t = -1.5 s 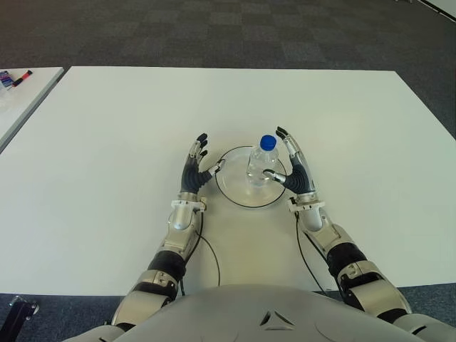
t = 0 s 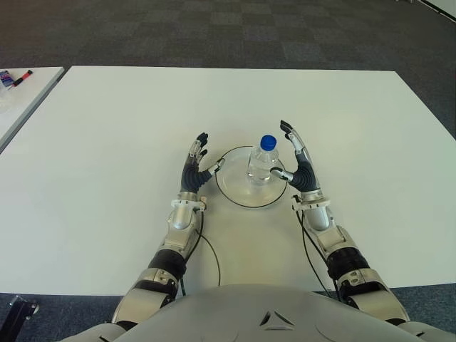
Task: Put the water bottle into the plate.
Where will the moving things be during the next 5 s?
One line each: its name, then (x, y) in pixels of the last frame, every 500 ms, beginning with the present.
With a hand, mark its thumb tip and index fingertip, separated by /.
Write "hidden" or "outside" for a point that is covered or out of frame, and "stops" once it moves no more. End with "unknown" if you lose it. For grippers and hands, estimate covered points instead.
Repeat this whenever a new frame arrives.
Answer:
left robot hand: (224, 160)/(205, 134) (221, 158)/(202, 133) (219, 157)/(198, 133) (217, 156)/(196, 133) (215, 157)/(195, 133) (214, 157)/(194, 133) (213, 157)/(192, 133) (212, 156)/(191, 131) (212, 155)/(191, 130) stops
right robot hand: (271, 170)/(281, 121) (274, 163)/(293, 120) (277, 156)/(304, 118) (280, 152)/(306, 122) (282, 150)/(303, 130) (284, 149)/(301, 133) (286, 149)/(299, 135) (281, 152)/(294, 141) (280, 152)/(291, 142) (279, 152)/(289, 143) (279, 151)/(291, 146)

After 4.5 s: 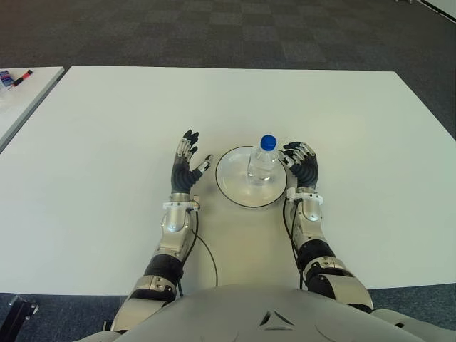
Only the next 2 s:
left robot hand: (212, 155)/(190, 130) (209, 155)/(187, 130) (207, 154)/(186, 131) (199, 153)/(180, 133) (199, 152)/(179, 132)

